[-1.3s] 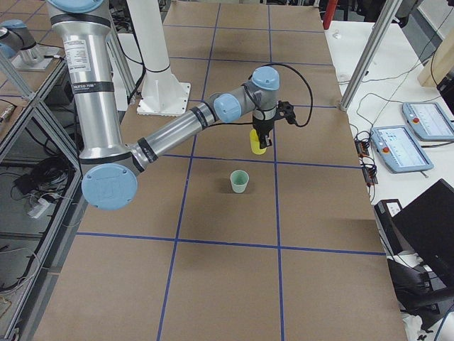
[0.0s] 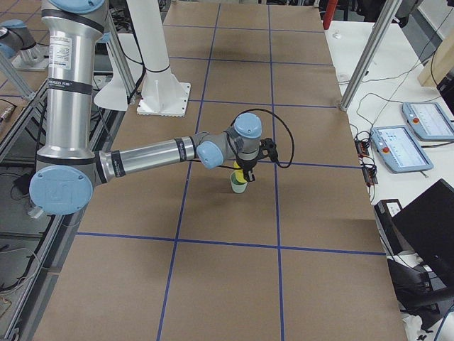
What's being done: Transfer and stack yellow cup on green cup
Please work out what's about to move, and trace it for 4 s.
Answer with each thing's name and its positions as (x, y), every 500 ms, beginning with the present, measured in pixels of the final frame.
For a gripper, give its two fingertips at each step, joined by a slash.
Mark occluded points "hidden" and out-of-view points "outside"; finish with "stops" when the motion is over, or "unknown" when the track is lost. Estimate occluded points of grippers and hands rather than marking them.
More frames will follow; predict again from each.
robot's left gripper: outside/(259, 4) outside/(259, 4) outside/(260, 4) outside/(260, 4) outside/(258, 4) outside/(257, 3) outside stops
robot's right gripper: (246, 177)/(246, 178) (244, 176)/(244, 177) (243, 176)/(243, 177) (242, 174)/(244, 180) (247, 168)/(253, 187) (252, 189)/(259, 209) (246, 209)/(252, 233) (242, 219)/(246, 244) (242, 219)/(246, 244)

